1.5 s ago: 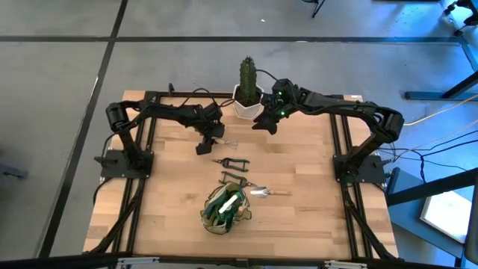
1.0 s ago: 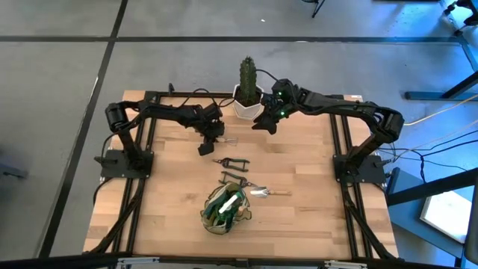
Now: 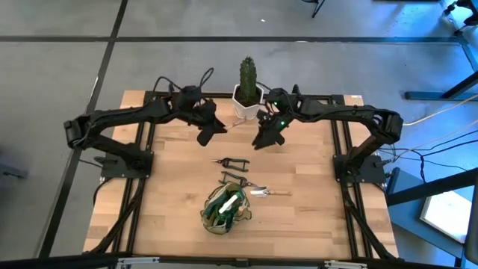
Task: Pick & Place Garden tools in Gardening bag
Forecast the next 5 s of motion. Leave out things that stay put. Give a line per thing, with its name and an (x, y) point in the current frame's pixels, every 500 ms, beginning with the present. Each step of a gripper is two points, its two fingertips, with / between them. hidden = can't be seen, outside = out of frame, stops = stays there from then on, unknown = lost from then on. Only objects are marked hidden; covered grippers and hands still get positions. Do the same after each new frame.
wooden-handled hand rake: (235, 124) (237, 127) (240, 131) (223, 125) (214, 128) (212, 132) (212, 139) (216, 146) (221, 148) (222, 151) (223, 153)
robot's left gripper: (228, 129)/(228, 132) (239, 133)/(239, 135) (236, 136)/(237, 139) (220, 127)/(220, 129) (213, 137)/(212, 139) (212, 138)/(211, 140) (213, 146)/(212, 148) (214, 161)/(213, 163) (222, 159)/(221, 161) stops
robot's right gripper: (255, 150)/(252, 146) (262, 184)/(257, 181) (256, 188)/(252, 183) (247, 175)/(247, 169) (236, 165)/(238, 161) (232, 160)/(234, 155) (230, 164)/(231, 156) (229, 158)/(230, 150) (216, 162)/(220, 149) (215, 163)/(219, 149) (216, 161)/(217, 153)

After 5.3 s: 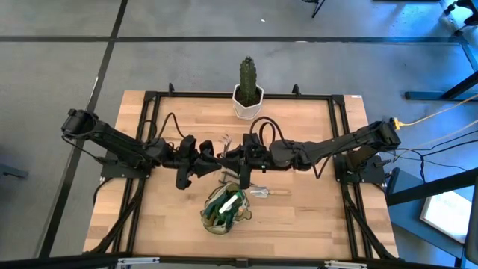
wooden-handled hand rake: (224, 154) (226, 162) (234, 168) (238, 176) (240, 181) (241, 185) (239, 192) (238, 200) (234, 202) (230, 205) (226, 208)
green gardening bag: (225, 208) (225, 208) (225, 208) (225, 208) (225, 208) (227, 207) (234, 205) (240, 203) stops
robot's left gripper: (224, 163)/(222, 166) (223, 172)/(219, 176) (206, 201)/(206, 202) (191, 225)/(191, 225) (197, 237)/(197, 237) (214, 227)/(214, 227) (230, 228)/(230, 228) (220, 222)/(220, 222) (217, 217)/(217, 217) (212, 217)/(212, 217) (212, 217)/(212, 217)
robot's right gripper: (216, 161)/(217, 158) (220, 164)/(221, 161) (229, 170)/(230, 167) (231, 179)/(232, 175) (234, 183)/(235, 180) (237, 185)/(237, 182) (239, 188)/(239, 185) (227, 205)/(227, 201) (212, 209)/(214, 205) (217, 207)/(219, 203) (216, 211)/(217, 207)

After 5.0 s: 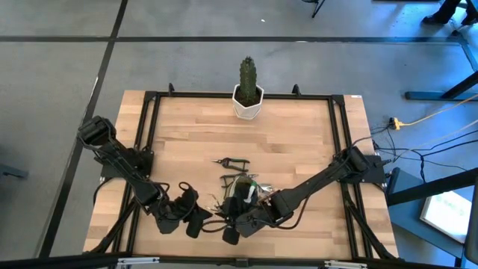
robot's right gripper: (216, 211)/(217, 207) (217, 205)/(218, 201) (218, 205)/(219, 201) (215, 206)/(216, 202) (215, 209)/(216, 206) (218, 210)/(219, 206) (221, 210)/(222, 206) (223, 206)/(224, 202) (218, 207)/(219, 203) (215, 215)/(215, 211) (218, 215)/(218, 211)

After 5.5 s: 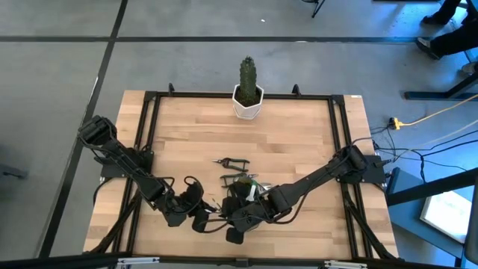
robot's left gripper: (217, 211)/(217, 211) (219, 209)/(219, 209) (219, 211)/(219, 211) (219, 209)/(219, 209) (220, 204)/(220, 204) (220, 203)/(220, 203) (222, 202)/(222, 202) (223, 201)/(223, 201) (222, 188)/(222, 188) (215, 195)/(215, 195) (187, 221)/(187, 221)
robot's right gripper: (220, 214)/(220, 210) (223, 211)/(224, 207) (222, 209)/(222, 205) (222, 208)/(223, 205) (225, 205)/(226, 202) (226, 207)/(227, 203) (228, 210)/(230, 207) (227, 210)/(228, 206) (224, 208)/(225, 204) (227, 195)/(229, 191) (220, 210)/(220, 206)

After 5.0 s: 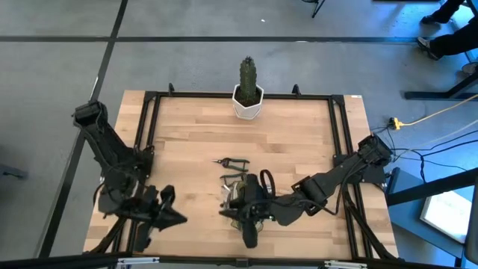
wooden-handled hand rake: (229, 202) (228, 202) (229, 201) (228, 197) (229, 194) (232, 188) (236, 183) (236, 178) stops
robot's left gripper: (187, 221)/(187, 221) (201, 218)/(201, 218) (217, 209)/(212, 219) (223, 202)/(217, 212) (217, 213)/(209, 223) (221, 189)/(220, 198) (229, 175)/(230, 184) (235, 171)/(236, 181) (241, 167)/(242, 175) stops
robot's right gripper: (220, 210)/(220, 206) (218, 211)/(219, 206) (220, 209)/(221, 205) (217, 204)/(219, 200) (218, 208)/(219, 204) (228, 193)/(230, 190) (229, 186)/(232, 183) (228, 181)/(231, 178) (227, 185)/(230, 182) (227, 181)/(230, 178) (227, 179)/(230, 176)

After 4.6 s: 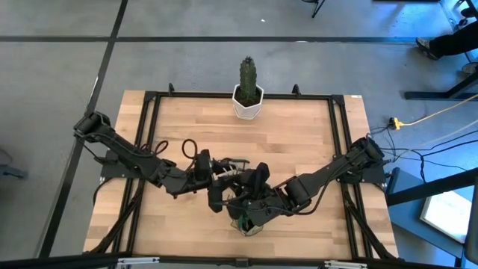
wooden-handled hand rake: (234, 178) (234, 179) (228, 174) (219, 180) (205, 200) (240, 203) (236, 210) (226, 213) (207, 209) (195, 205) (203, 201)
robot's left gripper: (238, 167)/(241, 176) (238, 170)/(240, 173) (233, 168)/(234, 168) (218, 174)/(218, 174) (211, 194)/(211, 194) (243, 196)/(243, 196) (246, 203)/(246, 203) (234, 219)/(234, 219) (217, 210)/(217, 211) (198, 214)/(198, 215) (208, 199)/(208, 199)
robot's right gripper: (227, 181)/(230, 178) (227, 179)/(230, 176) (223, 192)/(230, 183) (218, 214)/(229, 201) (248, 268)/(240, 237) outside outside outside outside/(295, 247) (290, 239)/(273, 214) (284, 222)/(270, 198)

